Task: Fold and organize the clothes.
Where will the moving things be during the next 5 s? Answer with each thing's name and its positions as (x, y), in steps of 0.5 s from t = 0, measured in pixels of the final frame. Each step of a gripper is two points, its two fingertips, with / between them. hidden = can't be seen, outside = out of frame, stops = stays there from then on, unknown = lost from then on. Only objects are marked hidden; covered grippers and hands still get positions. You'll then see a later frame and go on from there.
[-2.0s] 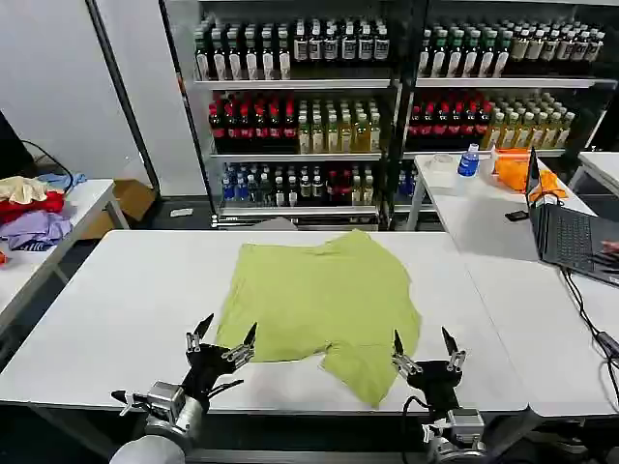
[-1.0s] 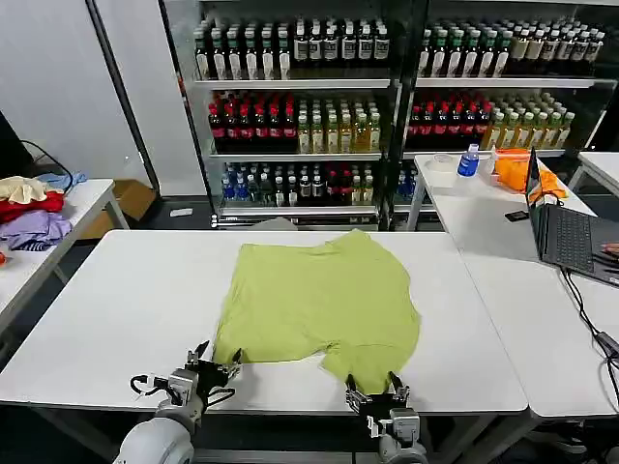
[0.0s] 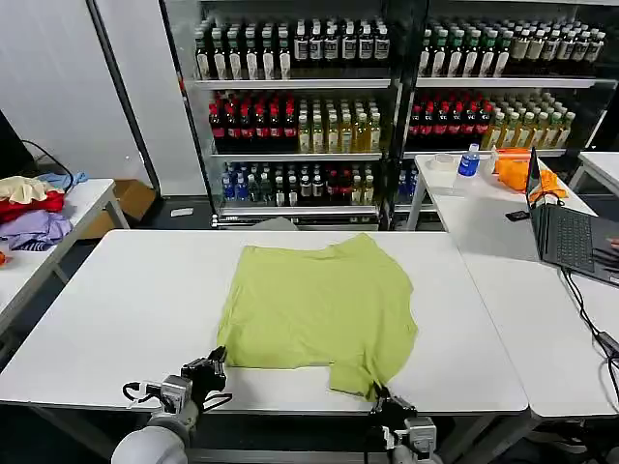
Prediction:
lime green T-shirt: (323, 311) (327, 312) (324, 320) (325, 323) (326, 324) (326, 324) (326, 325) (327, 325) (335, 317) (331, 306) (332, 304)
robot's left gripper: (224, 350)/(225, 350) (216, 345)/(217, 346) (211, 339)/(222, 341) (210, 364)/(247, 372) (224, 385)/(259, 394) (242, 396)/(247, 398) (245, 402)/(246, 402) (238, 392)/(239, 392) (229, 372)/(230, 372) (229, 350)/(230, 350) (233, 330)/(234, 330)
robot's right gripper: (387, 373)/(387, 373) (410, 355)/(410, 355) (416, 351)/(416, 351) (398, 363)/(436, 355) (401, 368)/(437, 361) (400, 382)/(430, 376) (407, 388)/(407, 388) (413, 384)/(413, 384) (431, 356)/(431, 356) (430, 331)/(430, 331) (423, 313)/(423, 313)

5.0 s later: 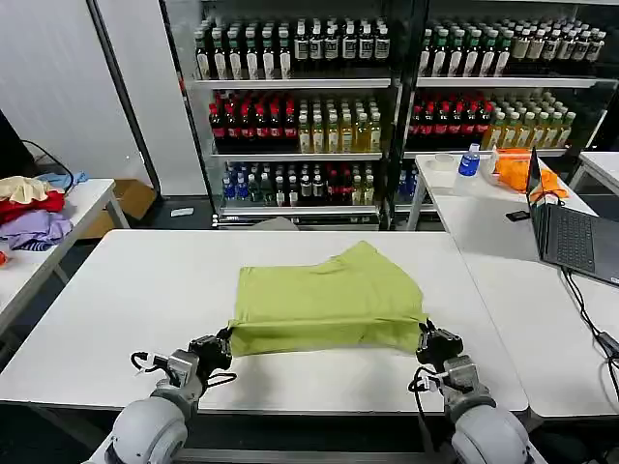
lime green T-shirt: (332, 304) (332, 302) (332, 302) (332, 302) (332, 302) (331, 304) (327, 316) (324, 332) (322, 340) (319, 345) (317, 345)
robot's left gripper: (233, 330)/(234, 330) (221, 318)/(251, 329) (224, 321)/(254, 332) (232, 327)/(262, 336) (244, 335)/(245, 335) (241, 341)/(241, 341) (236, 354)/(236, 354) (223, 368)/(224, 368) (191, 350)/(225, 361) (192, 319)/(225, 327) (216, 285)/(245, 292)
robot's right gripper: (423, 313)/(423, 313) (404, 321)/(434, 309) (410, 322)/(442, 312) (419, 338)/(451, 331) (424, 340)/(424, 340) (422, 344)/(422, 344) (420, 361)/(420, 361) (400, 396)/(435, 388) (413, 373)/(450, 366) (407, 322)/(441, 319) (381, 281)/(411, 278)

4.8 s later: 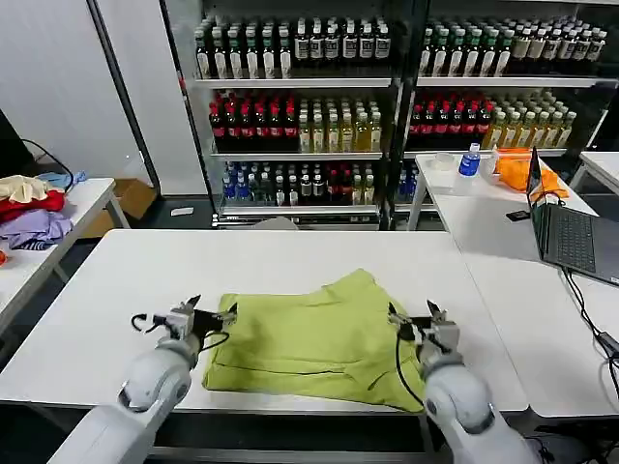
lime green T-shirt: (317, 345) (317, 345) (317, 345) (317, 345) (315, 346) (315, 347) (313, 351) (309, 356) (313, 359) stops
robot's left gripper: (206, 297)/(237, 304) (225, 279)/(253, 286) (224, 284)/(252, 290) (232, 302)/(232, 302) (234, 313)/(235, 314) (233, 314)/(234, 314) (232, 306)/(233, 306) (231, 318)/(232, 319) (220, 329)/(244, 336) (213, 324)/(244, 331) (206, 341)/(238, 341)
robot's right gripper: (391, 293)/(423, 291) (371, 268)/(399, 265) (361, 264)/(387, 261) (367, 272)/(367, 272) (367, 273)/(367, 273) (370, 263)/(370, 263) (385, 268)/(385, 268) (393, 300)/(393, 300) (375, 326)/(406, 321) (379, 328)/(412, 323) (389, 344)/(424, 339)

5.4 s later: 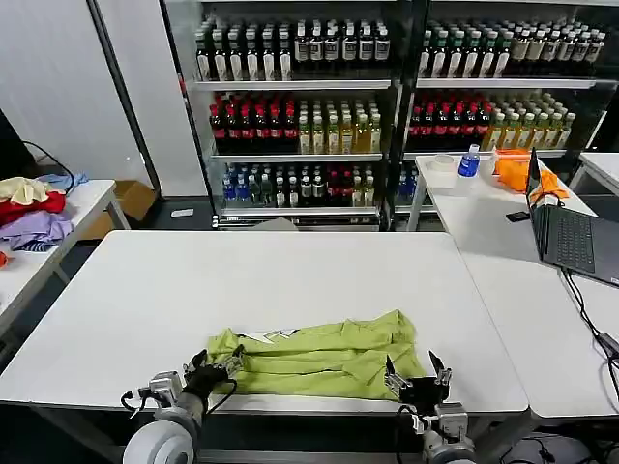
lime green T-shirt: (315, 362) (317, 362) (299, 359) (239, 343) (240, 341) (254, 344) (260, 347) stops
robot's left gripper: (211, 355)/(242, 351) (230, 360)/(231, 360) (216, 353)/(216, 352) (144, 308)/(145, 308) (167, 289)/(168, 289) (236, 305)/(237, 305) (271, 320)/(290, 314) (283, 319)/(309, 312) (242, 302)/(271, 301) (209, 311)/(239, 312) (213, 334)/(240, 333)

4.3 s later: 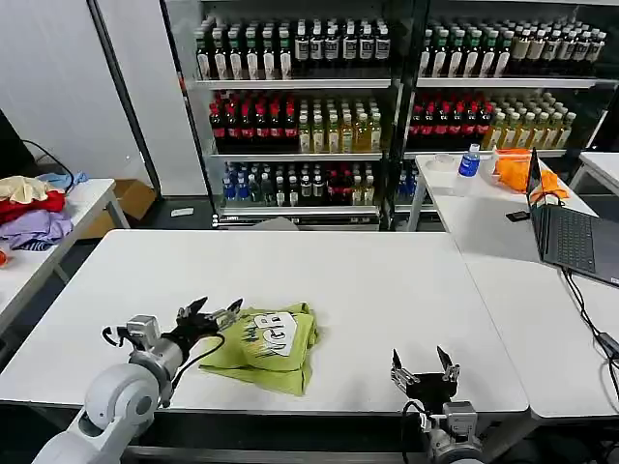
lime green T-shirt: (261, 348) (261, 348) (261, 348) (258, 346) (244, 338) (125, 277) (164, 305) (194, 310) (242, 316) (273, 315) (278, 316)
robot's left gripper: (214, 297)/(244, 299) (213, 328)/(241, 328) (227, 337)/(231, 336) (230, 338)/(231, 338) (219, 322)/(220, 322) (130, 253)/(130, 253) (156, 283)/(156, 283) (224, 310)/(225, 310) (288, 316)/(288, 316) (311, 292)/(340, 296) (269, 275)/(300, 279)
robot's right gripper: (401, 347)/(438, 343) (406, 348)/(442, 345) (404, 349)/(441, 346) (406, 351)/(443, 348) (408, 347)/(446, 345) (405, 345)/(443, 342) (406, 348)/(444, 344) (409, 347)/(448, 344) (408, 344)/(446, 341) (404, 337)/(442, 334) (394, 318)/(430, 316)

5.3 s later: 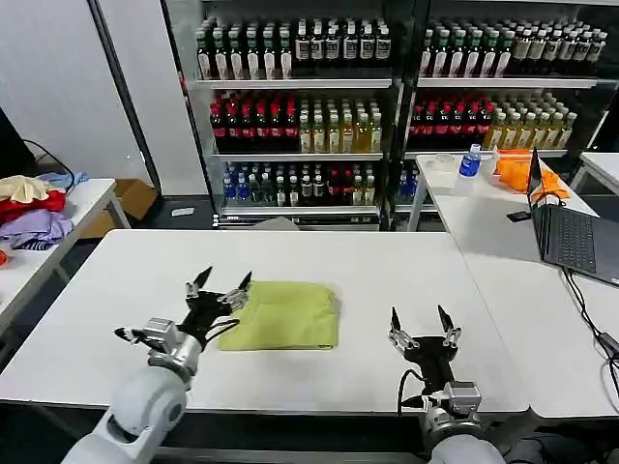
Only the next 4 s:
lime green T-shirt: (281, 316) (281, 316) (281, 316) (281, 316) (286, 315) (293, 314) (307, 311) (322, 307) (322, 307)
robot's left gripper: (225, 270)/(258, 274) (186, 267)/(221, 273) (176, 274)/(212, 280) (176, 279)/(212, 286) (175, 284)/(210, 291) (180, 287)/(215, 293) (184, 287)/(218, 294) (191, 286)/(225, 293) (197, 284)/(230, 291)
robot's right gripper: (399, 306)/(437, 304) (418, 305)/(459, 303) (400, 300)/(439, 299) (346, 290)/(377, 293) (325, 289)/(346, 294) (329, 299)/(329, 299) (344, 291)/(344, 291) (366, 282)/(395, 282) (394, 279)/(427, 273)

